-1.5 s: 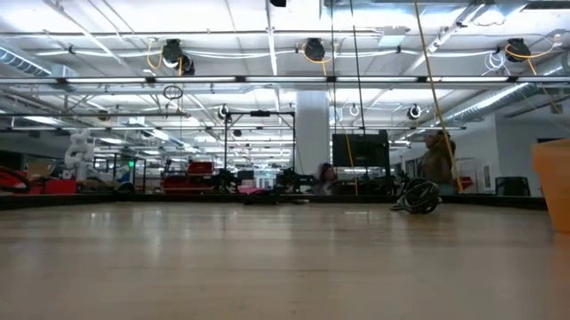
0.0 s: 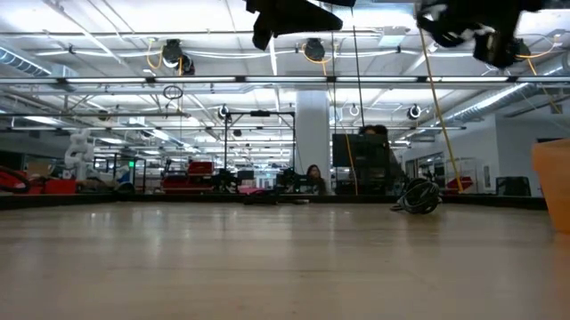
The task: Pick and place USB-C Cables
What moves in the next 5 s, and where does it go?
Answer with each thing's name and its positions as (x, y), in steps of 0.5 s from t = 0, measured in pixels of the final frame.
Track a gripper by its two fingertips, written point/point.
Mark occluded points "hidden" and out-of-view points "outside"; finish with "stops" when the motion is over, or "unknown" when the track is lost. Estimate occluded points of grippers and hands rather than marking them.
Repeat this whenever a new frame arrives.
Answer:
robot's left gripper: (342, 24)/(352, 3) (338, 37)/(352, 13) (336, 42)/(350, 19) (336, 43)/(349, 20) (308, 98)/(322, 88) (256, 154)/(268, 149) (251, 165)/(264, 159) (257, 183)/(269, 180) (247, 198)/(255, 198) (255, 196)/(256, 199) (257, 204)/(255, 207)
robot's right gripper: (445, 27)/(445, 28) outside outside outside outside (466, 42)/(465, 74) (417, 68)/(419, 91) (407, 66)/(408, 89) (402, 73)/(403, 93) (398, 78)/(400, 97) (397, 79)/(400, 98)

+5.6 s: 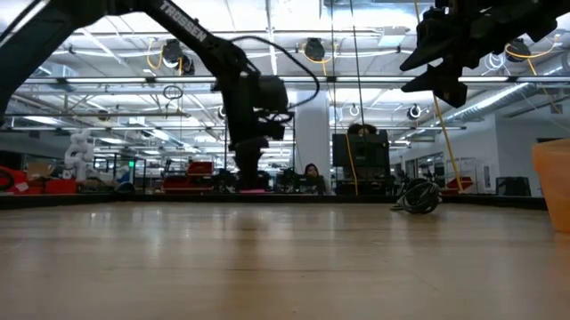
black coiled USB-C cable: (265, 181) (313, 93) (339, 70) (365, 47) (390, 24) (388, 35) (386, 45) (384, 56) (413, 74) (485, 60) (561, 78)
robot's left gripper: (254, 188)/(254, 189) (317, 99)/(317, 98) (382, 9)/(384, 6) outside (410, 2)/outside (415, 7)/(417, 4) (412, 15)/(418, 7) (366, 26)/(376, 7) (339, 2)/outside (332, 14)/outside (329, 44)/(337, 31)
robot's right gripper: (400, 83)/(403, 101) (397, 98)/(396, 118) (427, 19)/(411, 45) outside/(401, 21) outside/(398, 20) (405, 11)/(400, 20) (403, 15)/(401, 18) (389, 48)/(389, 49) (415, 70)/(415, 71) (495, 41)/(495, 42) outside

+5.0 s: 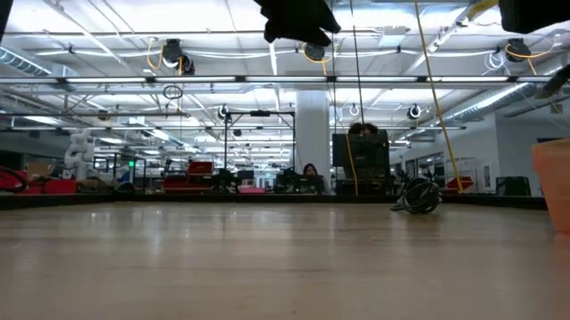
grey coiled USB-C cable: (418, 196) (418, 196) (418, 196) (418, 196) (418, 196) (419, 197) (420, 198) (426, 187) (389, 155) (362, 79) hidden
robot's left gripper: (329, 44)/(337, 31) (328, 67)/(338, 58) (358, 99)/(371, 89) (380, 157)/(397, 146) (392, 172)/(412, 160) (397, 193)/(418, 183) (406, 208)/(422, 200) (420, 192)/(420, 192) (377, 147)/(377, 147) (347, 82)/(348, 82) outside
robot's right gripper: outside outside outside (472, 60)/(471, 97) (458, 64)/(458, 97) (457, 61)/(457, 94) (456, 60)/(455, 93) (457, 61)/(455, 94) (458, 31)/(453, 67) (420, 16)/(417, 46) outside/(401, 26)

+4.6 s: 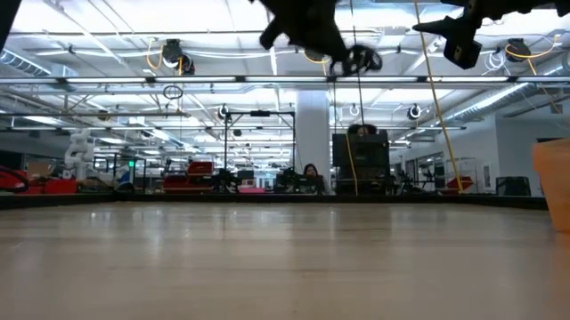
grey coiled USB-C cable: (357, 61) hidden (383, 11) (412, 22) hidden hidden hidden hidden (558, 71) hidden (566, 131)
robot's left gripper: (345, 61)/(345, 61) outside outside (345, 47)/(353, 41) (270, 55)/(277, 50) (224, 41)/(232, 37) (220, 34)/(227, 29) (195, 1)/outside outside outside outside
robot's right gripper: (418, 11)/(414, 41) outside/(398, 18) (401, 5)/(400, 7) (424, 65)/(424, 66) (508, 18)/(508, 18) outside outside outside outside outside outside

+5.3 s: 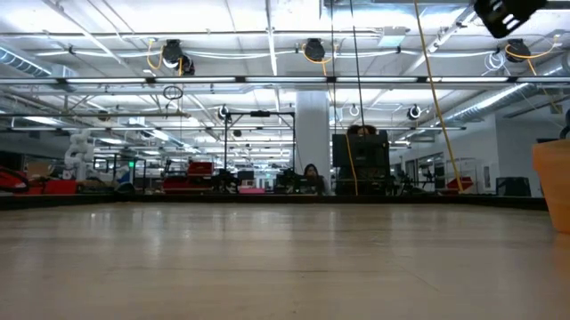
robot's left gripper: outside (158, 56)/(164, 48) (168, 89)/(172, 78) (164, 108)/(166, 96) (159, 122)/(162, 111) stops
robot's right gripper: outside outside/(453, 19) (444, 31)/(427, 57) (451, 46)/(433, 72) (457, 57)/(438, 82) (458, 74)/(439, 96) (457, 78)/(440, 103) stops

